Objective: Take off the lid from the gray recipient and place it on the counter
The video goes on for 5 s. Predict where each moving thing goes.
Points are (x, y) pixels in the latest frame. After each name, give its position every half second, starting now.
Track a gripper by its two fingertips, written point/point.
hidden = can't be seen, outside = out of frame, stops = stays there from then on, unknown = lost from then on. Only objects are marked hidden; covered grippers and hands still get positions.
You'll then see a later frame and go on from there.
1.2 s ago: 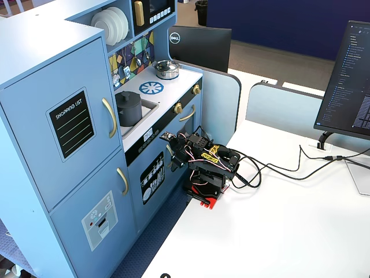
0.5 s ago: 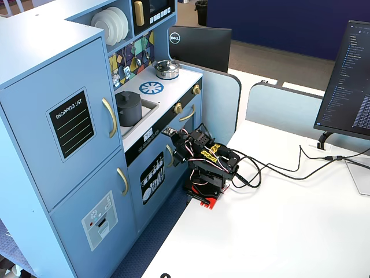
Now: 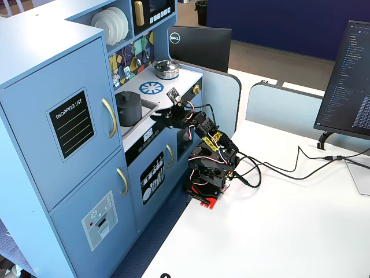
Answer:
gray pot lid: (127, 99) (127, 99) (127, 99) (127, 99) (131, 95) (139, 86) (147, 77) (157, 84) (163, 91) (162, 92) (162, 94)
black robot gripper: (150, 116)/(155, 112) (134, 103)/(143, 95) (127, 101)/(136, 93) (121, 100)/(128, 93) (123, 96)/(128, 91) (133, 86)/(137, 82) (144, 75)/(147, 73) (154, 82)/(157, 80) (159, 89)/(164, 87) (157, 91)/(164, 88) (155, 93)/(164, 89)

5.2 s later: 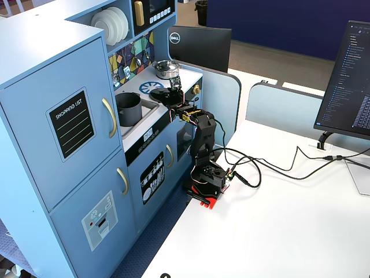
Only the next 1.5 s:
black robot gripper: (154, 94)/(164, 89) (162, 121)/(169, 116) (168, 144)/(173, 141) (171, 163)/(173, 161)

